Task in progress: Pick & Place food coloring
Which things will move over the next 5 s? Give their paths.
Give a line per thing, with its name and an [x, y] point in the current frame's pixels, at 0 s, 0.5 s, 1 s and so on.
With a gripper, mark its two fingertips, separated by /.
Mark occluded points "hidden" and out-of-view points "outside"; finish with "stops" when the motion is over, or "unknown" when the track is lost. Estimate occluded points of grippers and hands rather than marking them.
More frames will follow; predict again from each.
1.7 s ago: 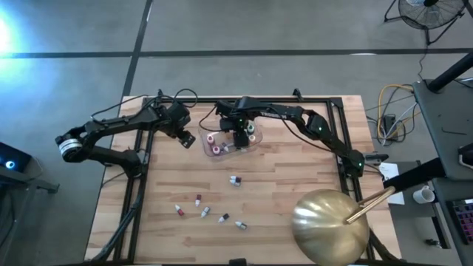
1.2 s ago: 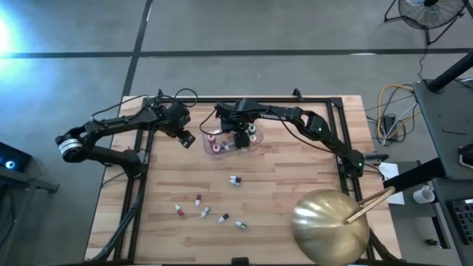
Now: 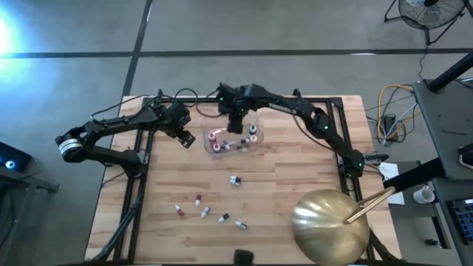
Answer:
robot's right gripper: [233, 119]/[233, 115] [264, 114]/[268, 111] [285, 163]/[290, 160] [297, 197]/[302, 195] [298, 209]/[303, 208] [298, 207]/[306, 206] [295, 207]/[305, 206] [293, 198]/[302, 196] [296, 191]/[305, 187] [303, 203]/[313, 200] [300, 204]/[311, 202]

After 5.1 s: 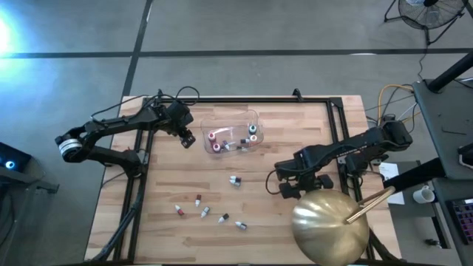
robot's right gripper: [300, 203]/[310, 201] [300, 205]/[310, 203] [301, 205]/[309, 203] [302, 205]/[309, 204] [302, 205]/[309, 204] [301, 205]/[306, 204] [277, 178]/[282, 177] [257, 151]/[261, 150] [237, 130]/[242, 129] [242, 124]/[247, 124] [248, 121]/[253, 121]

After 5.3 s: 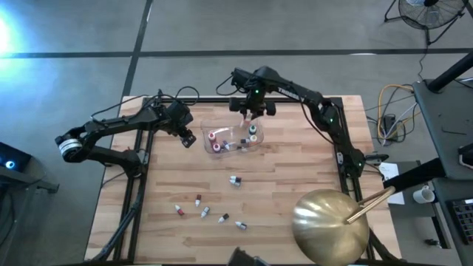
peach food coloring bottle: [246, 120] [247, 120] [246, 120] [244, 120] [242, 121] [241, 124] [241, 127] [241, 128] hidden hidden [241, 129]
robot's right gripper: [245, 119]/[251, 120] [246, 120]/[252, 120] [241, 119]/[246, 119] [244, 119]/[250, 118] [241, 115]/[246, 115] [237, 122]/[241, 120] [239, 124]/[241, 120] [238, 128]/[241, 122] [235, 124]/[240, 116] [228, 134]/[231, 126] [240, 166]/[242, 156]

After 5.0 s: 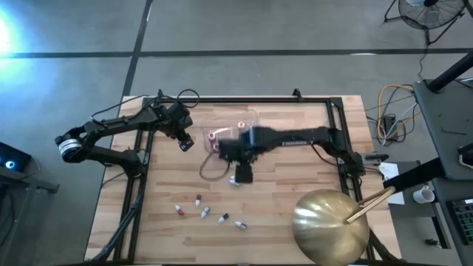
robot's right gripper: [240, 166]/[242, 156] [249, 206]/[249, 196] [243, 228]/[243, 218] [240, 223]/[242, 214] [240, 219]/[242, 209] [242, 207]/[246, 198] [237, 227]/[238, 216] [235, 218]/[236, 208] [235, 219]/[237, 209] [237, 219]/[237, 211] [237, 205]/[237, 201]

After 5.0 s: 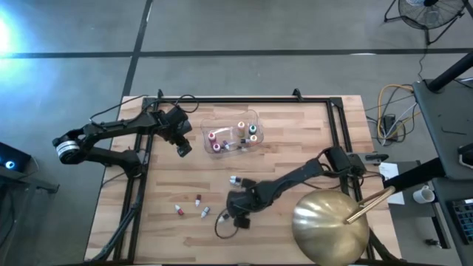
red food coloring bottle: [179, 211] [179, 211] [179, 211] hidden hidden hidden hidden hidden hidden hidden [220, 138]
purple food coloring bottle: [236, 179] hidden [234, 157] stops
green food coloring bottle: [235, 183] hidden [220, 183] [222, 186] [224, 189] stops
robot's left gripper: [187, 140]/[190, 146] [187, 140]/[190, 145] [190, 145]/[192, 150] [186, 167]/[187, 174] [173, 197]/[180, 198] [177, 212]/[184, 212] [177, 212]/[183, 212] [185, 192]/[186, 192] [209, 116]/[210, 116] [212, 101]/[217, 106] [200, 153]/[203, 160]
robot's right gripper: [237, 205]/[237, 201] [232, 134]/[235, 131] [227, 133]/[233, 128] [244, 138]/[249, 129] [244, 140]/[248, 130] [244, 137]/[249, 128] [245, 134]/[250, 124] [245, 132]/[250, 123] [247, 128]/[253, 119] [253, 127]/[260, 118] [242, 155]/[242, 145]

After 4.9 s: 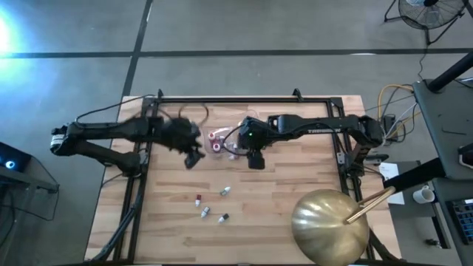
maroon food coloring bottle: [198, 200] [198, 200] hidden hidden hidden hidden hidden hidden hidden hidden [231, 133]
robot's left gripper: [202, 144]/[205, 152] [194, 184]/[201, 185] [200, 197]/[208, 199] [195, 200]/[202, 203] [203, 190]/[204, 190] [204, 171]/[208, 173] [202, 176]/[209, 180] [208, 177]/[210, 178] [223, 129]/[225, 130] [225, 125]/[229, 130] [200, 160]/[204, 165]
robot's right gripper: [245, 156]/[244, 146] [243, 153]/[245, 144] [245, 154]/[246, 144] [246, 154]/[247, 145] [250, 157]/[252, 147] [251, 148]/[254, 139] [254, 150]/[256, 141] [254, 150]/[257, 141] [254, 150]/[257, 141] [256, 143]/[260, 134] [246, 177]/[243, 167]

